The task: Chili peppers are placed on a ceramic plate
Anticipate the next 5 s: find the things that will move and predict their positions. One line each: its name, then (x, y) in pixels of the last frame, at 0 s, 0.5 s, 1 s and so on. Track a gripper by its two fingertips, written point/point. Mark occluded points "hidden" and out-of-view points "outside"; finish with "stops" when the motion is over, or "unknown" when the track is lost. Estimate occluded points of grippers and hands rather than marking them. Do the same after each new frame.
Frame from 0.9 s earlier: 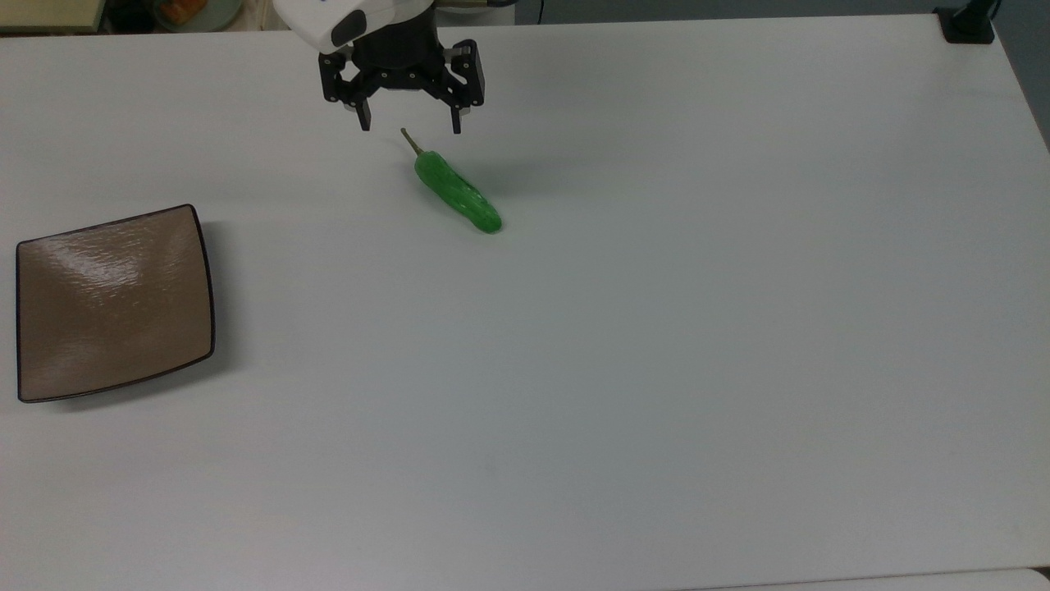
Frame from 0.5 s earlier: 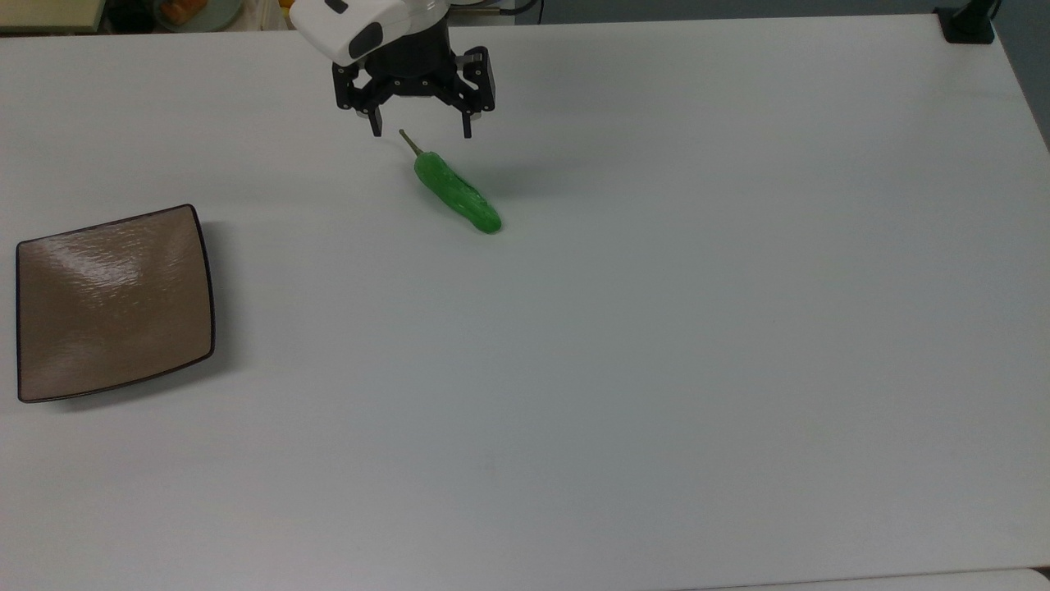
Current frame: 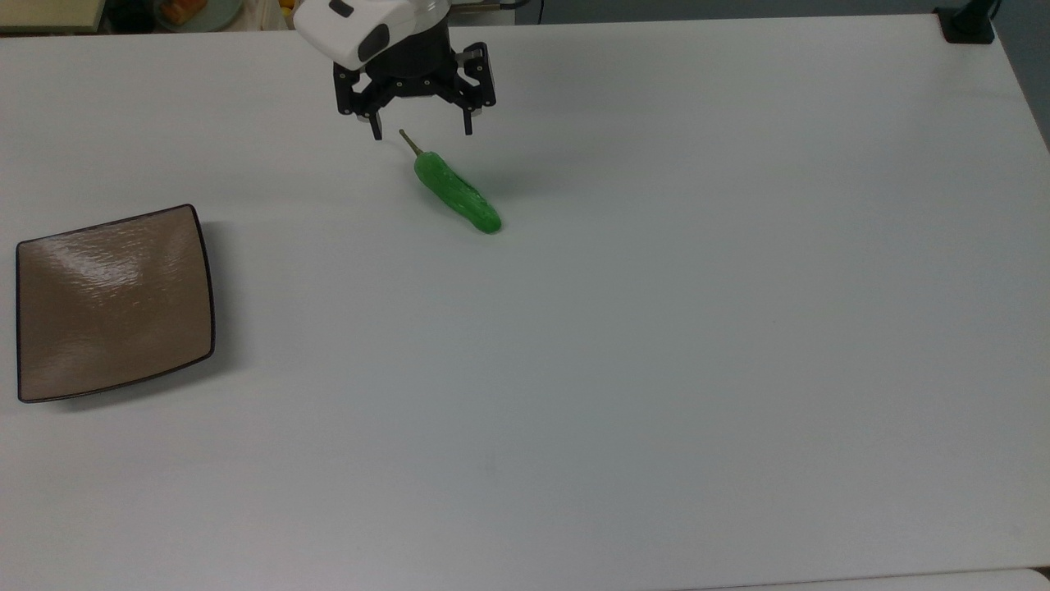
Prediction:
green chili pepper: (456, 190) (456, 190) (456, 190) (456, 190) (461, 188) (453, 186) (375, 190) (253, 229) (170, 279) (126, 328) (105, 325)
gripper: (382, 134)/(464, 130) (393, 148)/(464, 120) (411, 167)/(467, 127) (427, 201)/(476, 161) (441, 192)/(459, 176) (438, 191)/(457, 175) (346, 185)/(372, 174) (232, 215)/(266, 212) (148, 255)/(181, 260) (100, 239)/(172, 253) (138, 225)/(215, 240)

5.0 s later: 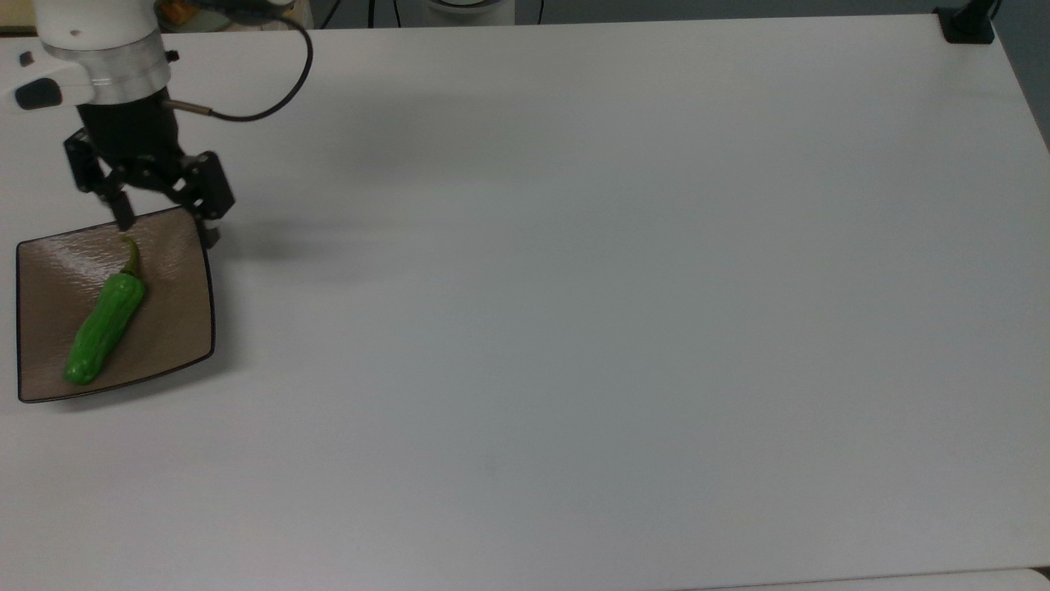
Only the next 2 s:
gripper: (131, 228)/(209, 244) (256, 113)/(335, 116) (350, 105)/(435, 114) (373, 132)/(457, 138) unknown

